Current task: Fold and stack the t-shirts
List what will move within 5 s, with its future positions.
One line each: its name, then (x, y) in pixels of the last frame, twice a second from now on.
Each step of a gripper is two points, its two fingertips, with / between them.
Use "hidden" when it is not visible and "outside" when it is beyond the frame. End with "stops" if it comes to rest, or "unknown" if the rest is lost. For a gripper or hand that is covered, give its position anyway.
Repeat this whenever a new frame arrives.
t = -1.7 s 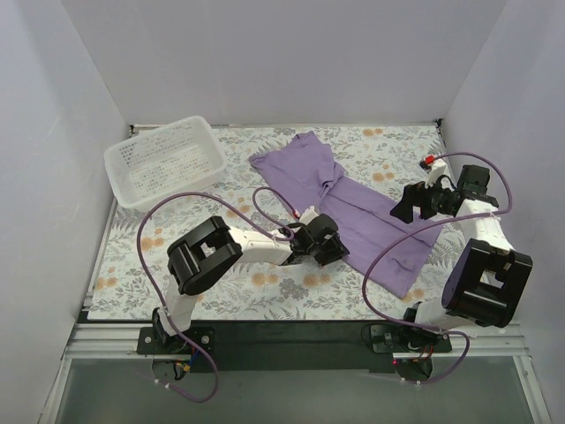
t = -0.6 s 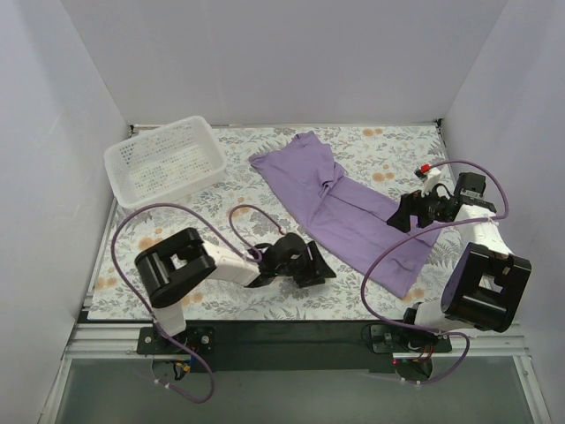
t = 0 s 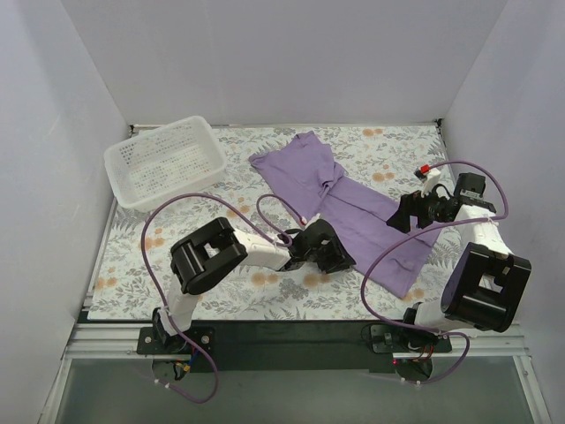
purple t-shirt: (346, 212) (344, 217) (339, 227) (334, 240) (334, 240) (334, 240) (333, 236) (333, 231) (333, 231) (332, 230) (322, 223)
robot's left gripper: (350, 262)/(353, 257) (351, 260)/(351, 260) (327, 279)/(327, 279) (309, 294)/(313, 289) (264, 252)/(272, 231) (257, 254)/(266, 233) (257, 253)/(265, 232) (258, 241)/(266, 219) (268, 215)/(273, 197) (276, 194)/(276, 194) (265, 181)/(265, 181)
robot's right gripper: (387, 221)/(407, 212) (387, 221)/(407, 212) (387, 222)/(407, 212) (376, 228)/(393, 217) (343, 171)/(358, 169) (325, 166)/(334, 167) (327, 161)/(327, 161) (318, 143)/(334, 145) (354, 169)/(373, 151) (351, 198)/(366, 182) (350, 201)/(365, 187)

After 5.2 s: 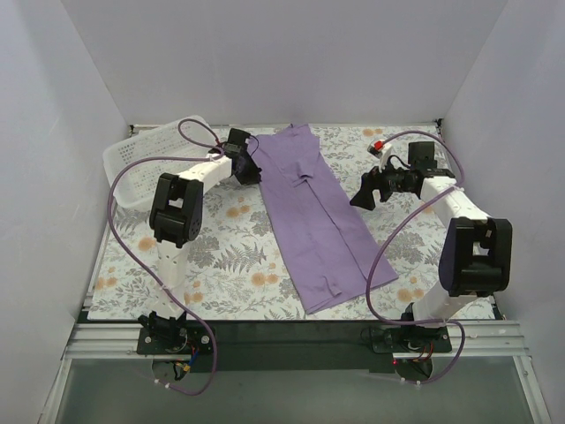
robot's left gripper: (261, 178)/(261, 178) (262, 182)/(268, 171) (245, 184)/(254, 172) (210, 220)/(227, 204) (207, 224)/(224, 208) stops
robot's right gripper: (350, 201)/(364, 187) (341, 176)/(353, 167) (332, 161)/(343, 156) (324, 141)/(337, 142) (317, 135)/(330, 138) (315, 140)/(322, 145) (316, 143)/(319, 145) (318, 142)/(318, 142) (319, 139)/(319, 139) (310, 141)/(310, 141) (294, 150)/(294, 150)

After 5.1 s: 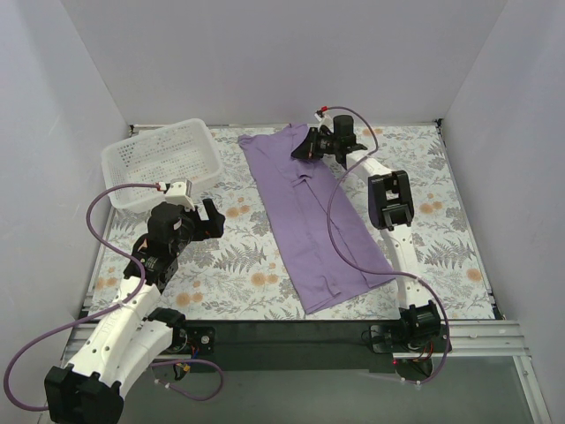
robot's right gripper: (291, 152)/(292, 153) (300, 129)/(306, 126) (306, 139)/(314, 136) (298, 146)/(306, 143) (297, 144)/(305, 140) (301, 148)/(305, 147) (304, 141)/(304, 141) (319, 135)/(319, 135) (311, 133)/(311, 133) (297, 141)/(297, 141) (279, 148)/(281, 147)

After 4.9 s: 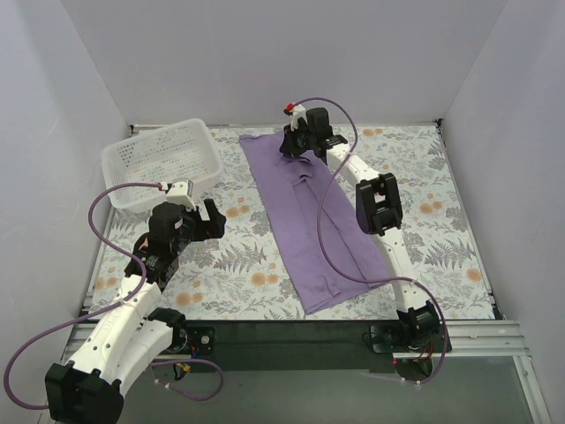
robot's right gripper: (280, 148)/(282, 147) (279, 146)/(287, 142) (312, 138)/(320, 134) (304, 155)/(312, 150) (307, 161)/(316, 155) (305, 158)/(309, 155) (307, 158)/(312, 154) (292, 163)/(299, 156) (279, 154)/(286, 146) (277, 154)/(285, 147) (280, 159)/(287, 151)

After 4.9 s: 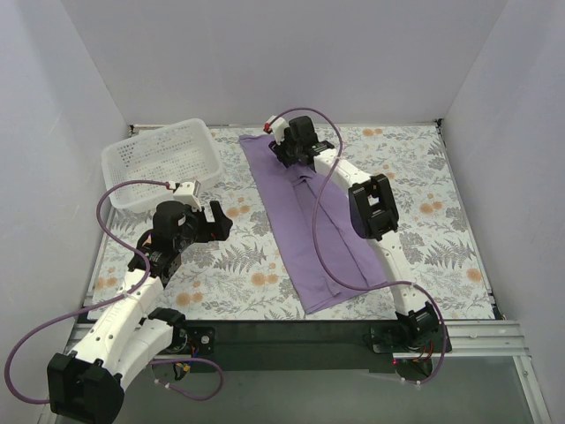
robot's left gripper: (216, 230)/(232, 214) (216, 229)/(232, 213) (227, 229)/(239, 212) (248, 247)/(259, 229) (264, 250)/(277, 232) (264, 175)/(271, 160) (276, 151)/(281, 139) (281, 148)/(284, 137) (285, 141)/(287, 132) (287, 145)/(288, 137) (289, 141)/(290, 136)
robot's right gripper: (279, 157)/(285, 149) (315, 145)/(324, 135) (350, 192)/(364, 179) (367, 206)/(382, 195) (366, 211)/(379, 200) (362, 215)/(373, 210) (337, 179)/(347, 172) (312, 164)/(320, 159) (304, 166)/(313, 163) stops

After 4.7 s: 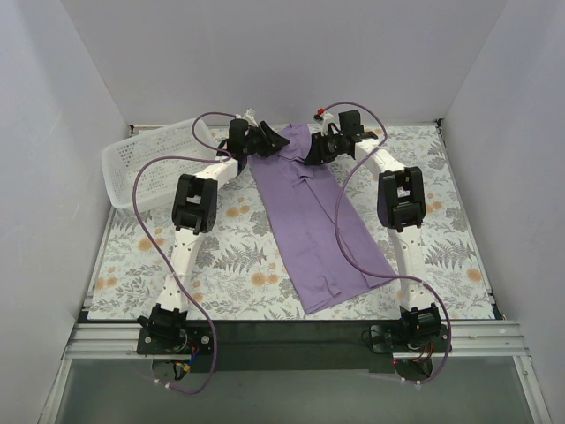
robot's left gripper: (288, 143)/(289, 137) (291, 142)/(291, 136) (292, 145)/(292, 145) (291, 138)/(291, 138) (289, 139)/(289, 137) (285, 141)/(287, 131) (273, 137)/(283, 118) (287, 238)/(300, 235) (305, 316)/(319, 323) (313, 310)/(326, 317) (318, 305)/(323, 308)
robot's right gripper: (304, 162)/(309, 160) (305, 163)/(309, 162) (307, 163)/(308, 162) (309, 164)/(309, 164) (310, 165)/(310, 164) (307, 165)/(315, 161) (318, 179)/(328, 166) (354, 266)/(352, 235) (370, 283)/(366, 254) (378, 288)/(375, 261) (381, 287)/(376, 262)

